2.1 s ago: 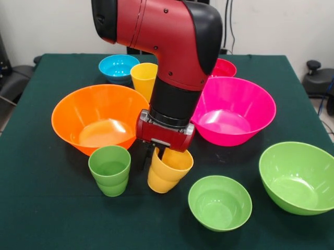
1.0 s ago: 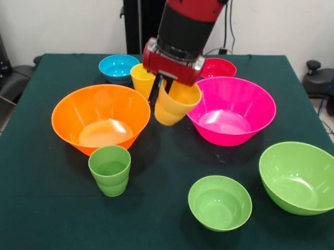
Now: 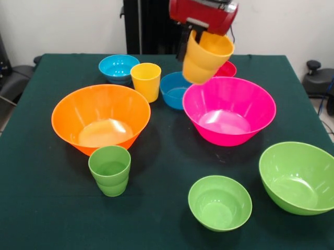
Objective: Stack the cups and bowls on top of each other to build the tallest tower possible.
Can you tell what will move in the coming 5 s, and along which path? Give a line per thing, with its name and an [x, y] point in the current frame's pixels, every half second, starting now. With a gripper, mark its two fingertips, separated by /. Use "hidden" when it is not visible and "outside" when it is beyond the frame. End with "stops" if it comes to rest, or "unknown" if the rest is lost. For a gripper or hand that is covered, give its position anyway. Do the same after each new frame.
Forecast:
yellow ridged cup: [207, 57] [227, 47] [238, 44] [238, 51] [238, 64] [243, 77] [240, 94] [236, 110] [236, 113] [245, 109] [252, 92]
gripper: [184, 66]/[184, 66] [215, 45]/[215, 45] [220, 48]/[220, 48] [217, 58]/[217, 58] [219, 69]/[219, 69] [224, 81]/[224, 81] [221, 99]/[221, 99] [216, 116]/[216, 116] [215, 118]/[215, 118] [225, 116]/[225, 116] [234, 102]/[234, 102]

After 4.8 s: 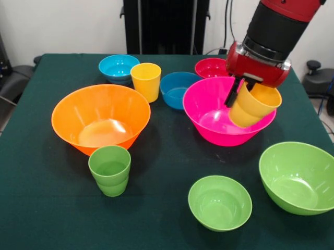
yellow ridged cup: [254, 105] [248, 74] [248, 38] [266, 28] [282, 24] [271, 26] [256, 34] [252, 42] [258, 54] [253, 68] [245, 78]
gripper: [234, 109]/[234, 109] [227, 75]/[227, 75] [226, 40]/[226, 40] [249, 34]/[249, 34] [259, 32]/[259, 32] [250, 34]/[250, 34] [233, 41]/[233, 41] [231, 50]/[231, 50] [237, 61]/[237, 61] [230, 75]/[230, 75] [224, 83]/[224, 83]

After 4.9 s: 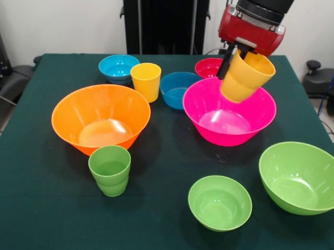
yellow ridged cup: [246, 77] [239, 82] [237, 90] [239, 99] [242, 102] [248, 101] [251, 104] [253, 109] [252, 109] [254, 80] [268, 27]
gripper: [226, 82]/[226, 82] [219, 87]/[219, 87] [217, 94]/[217, 94] [219, 104]/[219, 104] [221, 107]/[221, 107] [227, 105]/[227, 105] [233, 110]/[233, 110] [233, 114]/[233, 114] [230, 118]/[230, 118] [229, 93]/[229, 93] [248, 24]/[248, 24]

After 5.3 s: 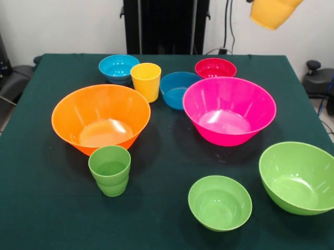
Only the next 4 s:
yellow ridged cup: [278, 2] [272, 0] [269, 1] [264, 5] [257, 11] [247, 13] [241, 7] [239, 8] [238, 9]
gripper: [256, 4]/[256, 4] outside [248, 4]/[248, 4] [243, 9]/[243, 9] [233, 19]/[233, 19] [225, 18]/[225, 18] [220, 12]/[220, 12] [218, 14]/[218, 14] [217, 17]/[217, 17]

